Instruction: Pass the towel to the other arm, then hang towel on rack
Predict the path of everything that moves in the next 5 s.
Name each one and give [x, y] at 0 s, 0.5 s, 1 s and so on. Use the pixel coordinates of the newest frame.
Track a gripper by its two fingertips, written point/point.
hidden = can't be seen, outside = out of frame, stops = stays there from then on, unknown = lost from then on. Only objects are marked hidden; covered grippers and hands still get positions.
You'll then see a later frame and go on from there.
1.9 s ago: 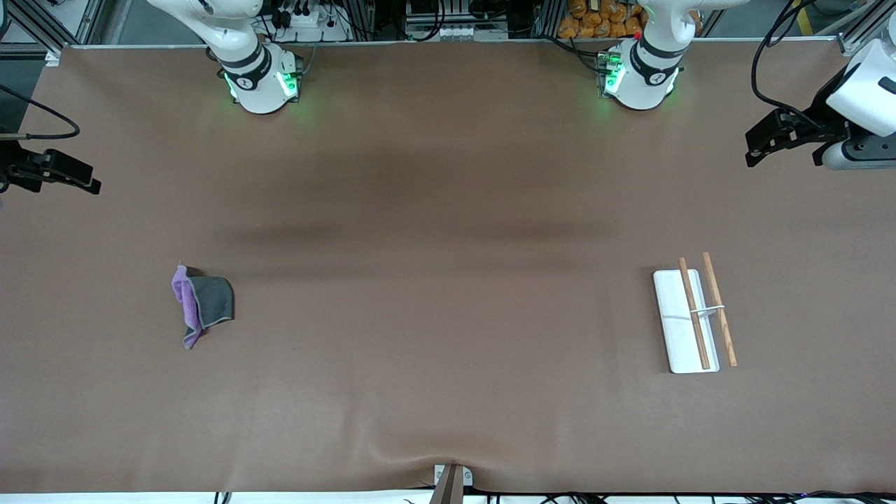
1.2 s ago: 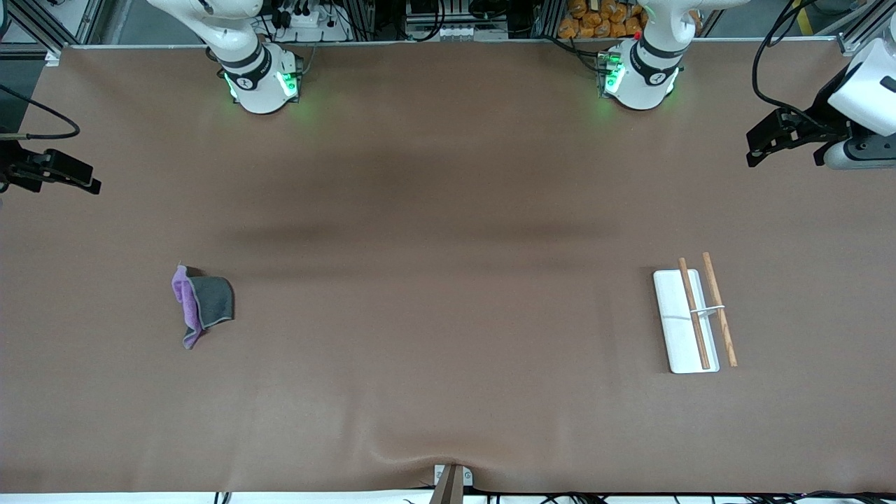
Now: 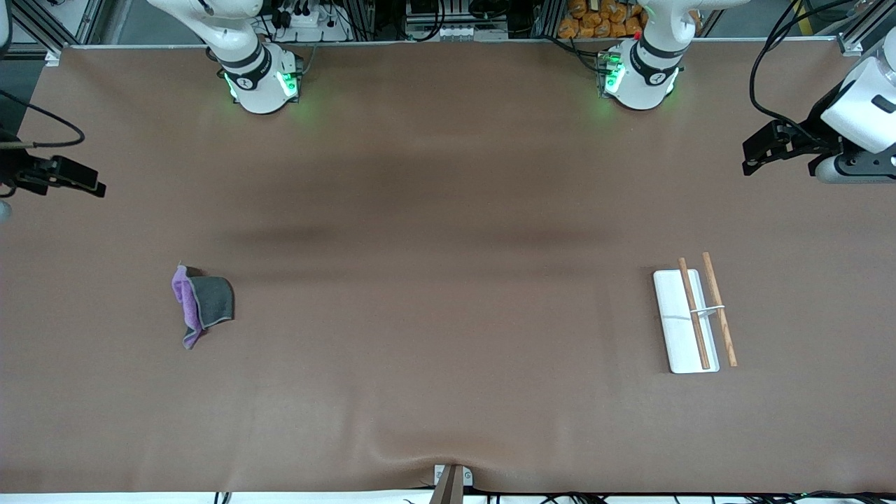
purple and grey towel: [203, 302] [203, 302] [203, 302] [203, 302] [203, 302] [203, 302] [203, 302] [193, 304] [191, 301] [234, 296] [294, 289]
robot's right gripper: [50, 191]/[103, 193] [86, 257]/[133, 259] [132, 283]/[173, 280] [144, 301]/[180, 296] [157, 301]/[189, 297] [181, 296]/[195, 294] [188, 295]/[191, 295] [175, 295]/[177, 295] [167, 296]/[168, 296] [214, 289]/[215, 289] [277, 280]/[278, 280]

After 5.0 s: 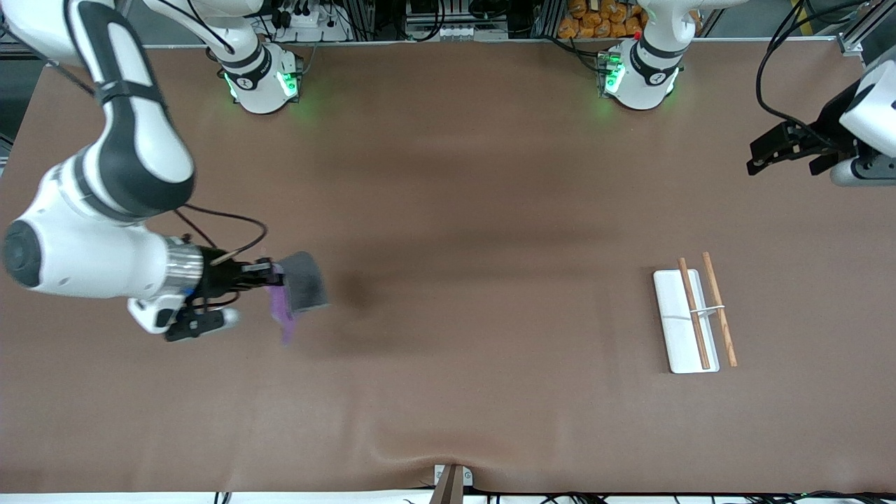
purple and grey towel: [297, 288] [385, 270] [502, 224] [510, 219] [504, 225] [501, 228] [501, 228] [501, 228] [508, 234] [560, 277] [607, 311]
robot's left gripper: [751, 171]/[808, 170] [737, 218]/[790, 218] [725, 243]/[777, 240] [678, 266]/[720, 258] [610, 279]/[649, 267] [551, 287]/[588, 270] [521, 275]/[554, 260] [504, 264]/[525, 254] [521, 255]/[521, 255] [545, 264]/[545, 264] [609, 281]/[610, 281]
robot's right gripper: [280, 280]/[281, 280] [376, 256]/[377, 255] [504, 204]/[505, 203] [520, 196]/[520, 196] [512, 206]/[513, 205] [509, 209]/[510, 209] [509, 209]/[510, 208] [510, 209]/[510, 208] [510, 209]/[510, 208] [509, 210]/[511, 207] [493, 223]/[518, 195]

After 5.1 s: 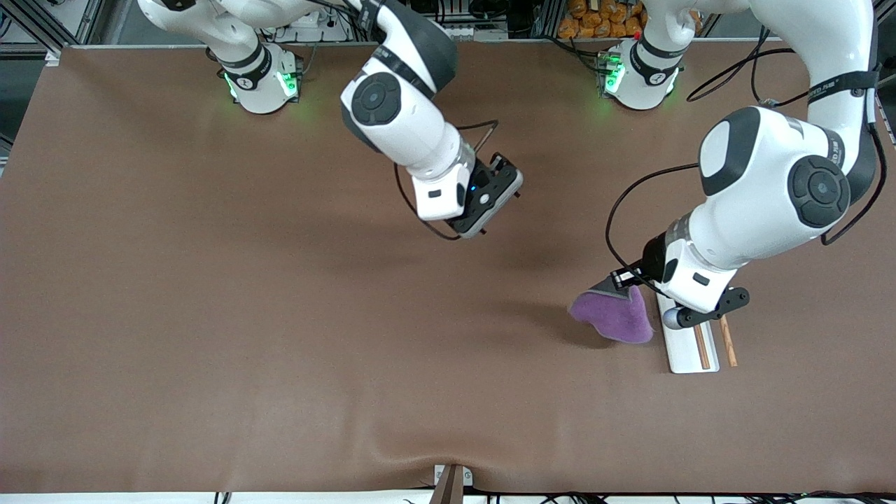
purple and grey towel: [615, 312] [621, 306] [687, 315] [700, 312] [708, 310] [710, 309] [710, 308] [707, 309] stops
robot's left gripper: [616, 284]/[617, 283] [653, 296]/[654, 296] [723, 308]/[724, 308] [770, 299]/[771, 299] [757, 296]/[758, 296] [777, 293]/[777, 293] [773, 294]/[774, 294] [773, 292]/[791, 293] [792, 294]/[830, 295] [810, 289]/[853, 285] [779, 261]/[831, 252]
robot's right gripper: [484, 229]/[514, 197] [410, 276]/[448, 246] [282, 308]/[326, 288] [131, 313]/[181, 306] [112, 247]/[164, 243] [102, 210]/[156, 208] [78, 199]/[133, 199] [68, 206]/[120, 205] [51, 203]/[103, 205] [46, 188]/[99, 190] [47, 183]/[99, 186]

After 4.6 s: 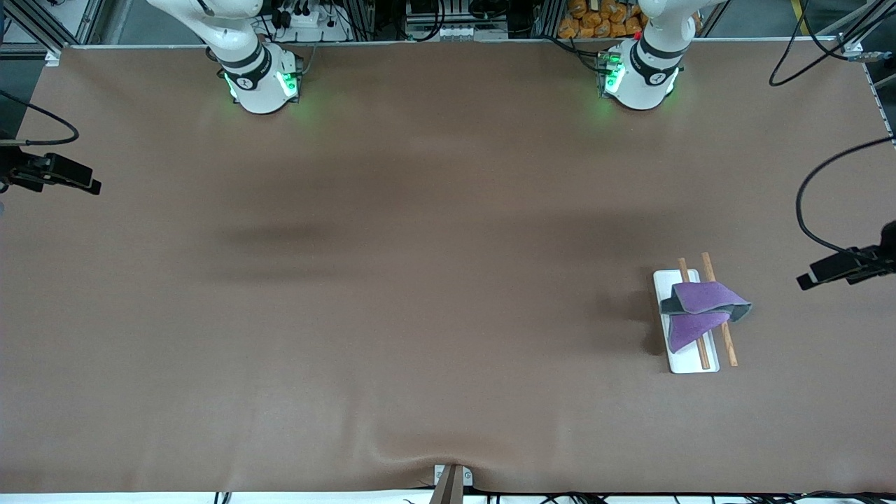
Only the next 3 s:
robot's left gripper: [801, 284]/[844, 277] [772, 248]/[826, 240] [774, 231]/[832, 224] [767, 195]/[831, 188] [765, 187]/[828, 180] stops

